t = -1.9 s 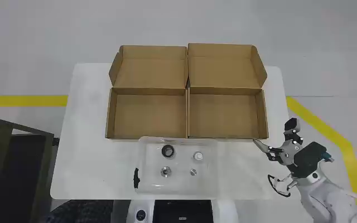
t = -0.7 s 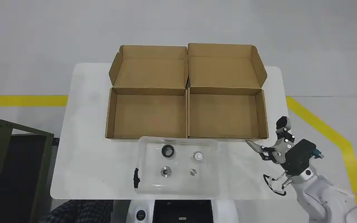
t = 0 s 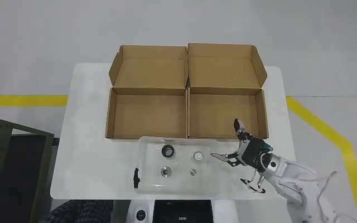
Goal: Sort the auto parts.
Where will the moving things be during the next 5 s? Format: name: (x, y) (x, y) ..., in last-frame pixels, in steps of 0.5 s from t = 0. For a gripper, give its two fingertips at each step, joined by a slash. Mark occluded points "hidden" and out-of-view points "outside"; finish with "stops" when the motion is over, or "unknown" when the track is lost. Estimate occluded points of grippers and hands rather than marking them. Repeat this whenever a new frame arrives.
small white bottle: (198, 156) (198, 156) (198, 156) (198, 156) (198, 156) (197, 157) (198, 153) (204, 141) (211, 129) (213, 120) (209, 114)
robot's right gripper: (210, 156)/(232, 120) (198, 172)/(211, 133) (189, 181)/(199, 141) (189, 182)/(197, 144) (189, 173)/(196, 144) (190, 161)/(192, 151) (190, 156)/(193, 146) (200, 139)/(204, 129) (210, 125)/(213, 116) (210, 119)/(215, 110) (204, 109)/(210, 102)

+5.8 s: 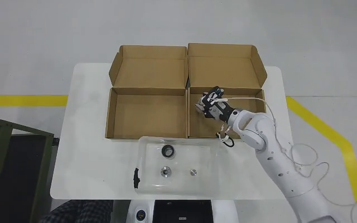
robot's right gripper: (196, 104)/(202, 97) (192, 112)/(214, 88) (196, 138)/(214, 103) (190, 171)/(201, 130) (192, 185)/(199, 144) (191, 186)/(198, 146) (193, 187)/(199, 149) (193, 183)/(197, 153) (192, 178)/(194, 159) (192, 173)/(192, 168) (189, 171)/(189, 166)

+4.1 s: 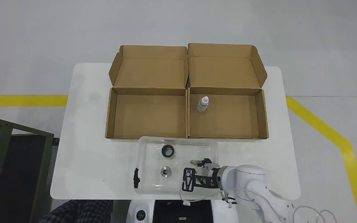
small metal part with yellowish end: hidden hidden hidden (188, 157) (198, 143) (207, 135) (212, 129) (214, 125) (215, 119) hidden hidden
robot's right gripper: (192, 177)/(194, 160) (192, 173)/(192, 168) (188, 170)/(188, 165) (184, 159)/(186, 154) (196, 146)/(198, 140) (208, 136)/(209, 130) (210, 132)/(212, 127) (211, 124)/(214, 120) (210, 121)/(213, 117) (212, 114)/(214, 111) (210, 117)/(215, 110)

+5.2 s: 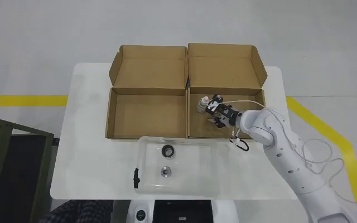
robot's right gripper: (207, 121)/(218, 105) (205, 122)/(222, 96) (186, 147)/(200, 109) (167, 172)/(173, 133) (162, 173)/(165, 143) (164, 168)/(168, 140) (164, 166)/(169, 140) (163, 165)/(167, 143) (161, 163)/(163, 148) (158, 167)/(161, 150) (166, 158)/(170, 140)

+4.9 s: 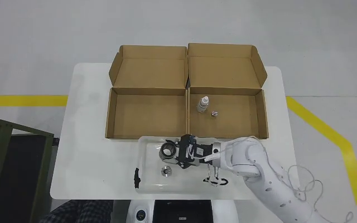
black-rimmed cylindrical part: (167, 151) (181, 142) (186, 135) (186, 125) (183, 116) (177, 109) (172, 101) (171, 102) stops
robot's right gripper: (163, 160)/(167, 142) (177, 151)/(180, 133) (181, 144)/(184, 127) (180, 133)/(186, 117) (175, 121)/(182, 106) (165, 112)/(173, 98) (165, 105)/(173, 92) (163, 106)/(171, 94) (163, 108)/(173, 93) (160, 114)/(177, 88) (154, 138)/(169, 101)

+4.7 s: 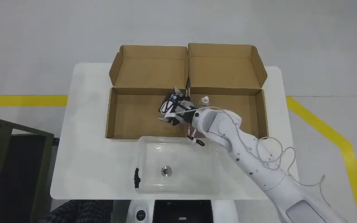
silver metal bushing: (166, 171) (166, 171) (166, 171) (166, 171) (166, 171) (166, 171) (166, 171) (169, 166) (174, 157) (179, 149) (180, 143)
robot's right gripper: (158, 120)/(175, 89) (154, 153)/(166, 113) (160, 174)/(169, 132) (164, 181)/(169, 144) (167, 182)/(172, 148) (166, 182)/(170, 152) (163, 178)/(166, 158) (162, 173)/(163, 163) (161, 167)/(163, 156) (172, 154)/(175, 143) (181, 147)/(185, 136)

